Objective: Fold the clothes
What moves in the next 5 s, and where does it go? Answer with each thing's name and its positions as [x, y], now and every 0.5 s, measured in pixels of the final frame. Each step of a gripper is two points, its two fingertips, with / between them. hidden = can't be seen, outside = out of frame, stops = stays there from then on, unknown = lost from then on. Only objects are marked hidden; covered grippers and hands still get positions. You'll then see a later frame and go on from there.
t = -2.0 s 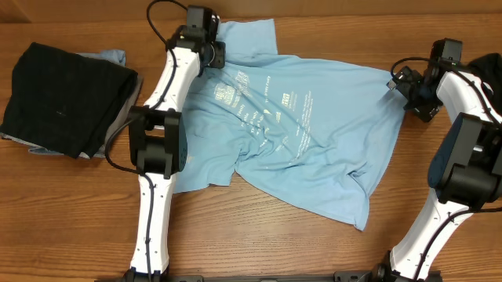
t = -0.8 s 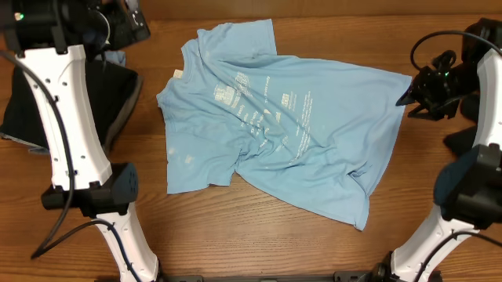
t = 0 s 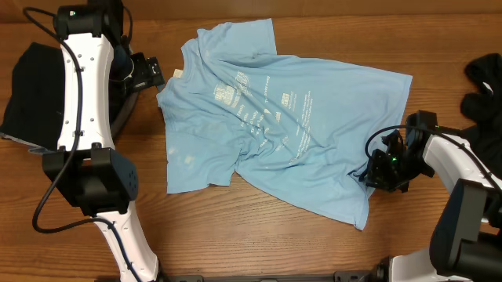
robot's left gripper: [120, 104]/[159, 89] [120, 104]/[159, 89] [120, 104]/[159, 89] [120, 103]/[159, 88] [120, 103]/[159, 88] [120, 103]/[158, 88] [119, 102]/[158, 87] [111, 104]/[150, 88] [115, 108]/[152, 91] [162, 147]/[193, 135] [173, 178]/[186, 175]
robot's right gripper: [360, 180]/[366, 183] [359, 176]/[366, 180] [359, 174]/[368, 179] [354, 174]/[363, 177] [350, 175]/[358, 178] [363, 180]/[363, 180] [384, 184]/[389, 187] [368, 178]/[398, 202] [358, 183]/[369, 195] [355, 179]/[359, 183] [358, 182]/[358, 182]

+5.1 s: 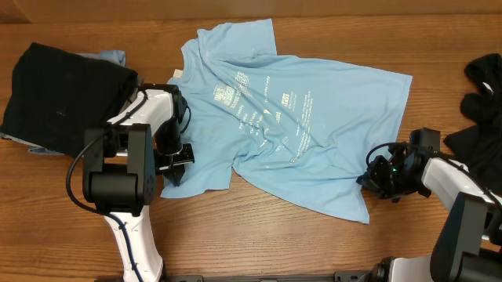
robot's left gripper: [177, 184]/[178, 183] [143, 194]/[143, 194] [136, 197]/[142, 197] [179, 158]/[209, 151] [153, 168]/[187, 162] [149, 136]/[178, 127] [157, 150]/[185, 141] [164, 137]/[165, 137] [142, 127]/[144, 127] [140, 134]/[169, 125] [146, 133]/[180, 122]
robot's right gripper: [359, 182]/[359, 182] [398, 173]/[398, 173] [389, 164]/[417, 187] [384, 136]/[412, 158] [371, 148]/[399, 169] [384, 146]/[412, 169] [421, 149]/[451, 178] [417, 155]/[447, 185] [404, 161]/[431, 192] [389, 189]/[397, 199] [353, 200]/[353, 200]

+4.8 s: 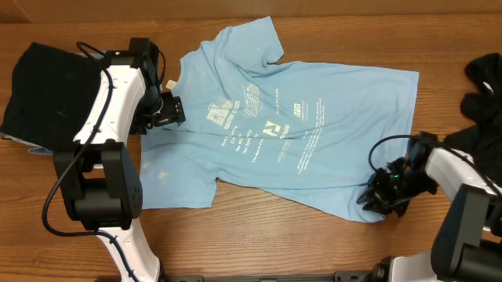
robot's left gripper: [147, 134]/[178, 124] [151, 131]/[186, 121] [152, 132]/[188, 121] [193, 85]/[223, 84] [198, 79]/[237, 84] [193, 96]/[226, 97] [205, 102]/[205, 102] [204, 52]/[204, 52] [203, 70]/[203, 70] [201, 84]/[201, 84] [189, 101]/[189, 101]
robot's right gripper: [358, 203]/[362, 207] [361, 215]/[361, 215] [384, 205]/[395, 214] [373, 137]/[407, 160] [373, 132]/[406, 154] [350, 148]/[350, 148] [333, 176]/[333, 176] [371, 116]/[395, 130] [396, 115]/[424, 139] stops

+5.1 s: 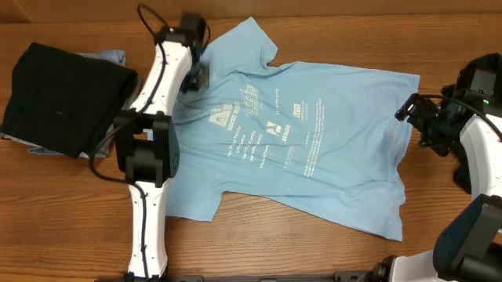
light blue t-shirt: [277, 131] [277, 131] [277, 131] [272, 127] [263, 122] stops
robot's left gripper: [190, 83]/[192, 83] [227, 23]/[227, 23] [249, 52]/[249, 52] [242, 54]/[242, 54] [203, 41]/[221, 39] [173, 0]/outside [155, 25]/[201, 18] [94, 108]/[155, 101] [130, 174]/[177, 162] [153, 166]/[190, 150] [154, 167]/[190, 151]
robot's right gripper: [396, 115]/[424, 139] [396, 115]/[425, 139] [396, 115]/[425, 139] [396, 115]/[425, 139] [396, 115]/[425, 139] [396, 115]/[424, 139] [396, 115]/[425, 139] [391, 100]/[416, 123] [398, 153]/[430, 184] [386, 189]/[407, 215] [369, 199]/[382, 224]

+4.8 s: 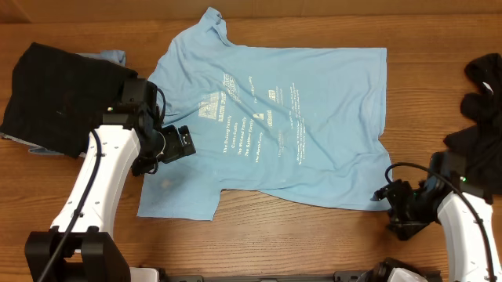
robot's left gripper: [154, 167]/[190, 151] [154, 167]/[190, 151] [145, 169]/[181, 152] [136, 183]/[170, 161] [131, 198]/[162, 176] [136, 206]/[164, 190] [146, 203]/[150, 201] [150, 203]/[150, 203] [141, 180]/[141, 180] [136, 185]/[136, 185] [134, 200]/[134, 200]
robot's right gripper: [372, 200]/[386, 225] [369, 194]/[381, 219] [365, 196]/[365, 196] [365, 196]/[365, 196] [365, 195]/[365, 195] [363, 194]/[363, 194] [362, 193]/[363, 195] [363, 195]/[363, 195] [375, 199]/[375, 199] [390, 198]/[390, 198] [411, 198]/[411, 198]

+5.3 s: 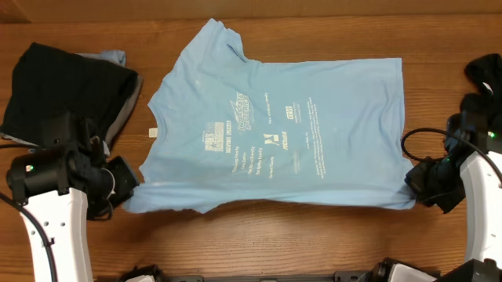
light blue t-shirt: [273, 128] [274, 118] [273, 109] stops
robot's left gripper: [131, 194]/[131, 194] [128, 154]/[128, 154] [150, 116]/[150, 116] [152, 109]/[152, 109] [150, 108]/[150, 108] [138, 109]/[166, 97] [162, 91]/[163, 91] [197, 138]/[198, 138] [212, 138]/[212, 138] [218, 145]/[218, 145] [209, 136]/[227, 140]
robot's right gripper: [416, 199]/[416, 199] [419, 187]/[420, 187] [419, 151]/[419, 151] [395, 131]/[395, 131] [395, 128]/[395, 128] [383, 103]/[412, 123] [381, 122]/[414, 142] [396, 144]/[407, 151] [412, 149]/[414, 150] stops

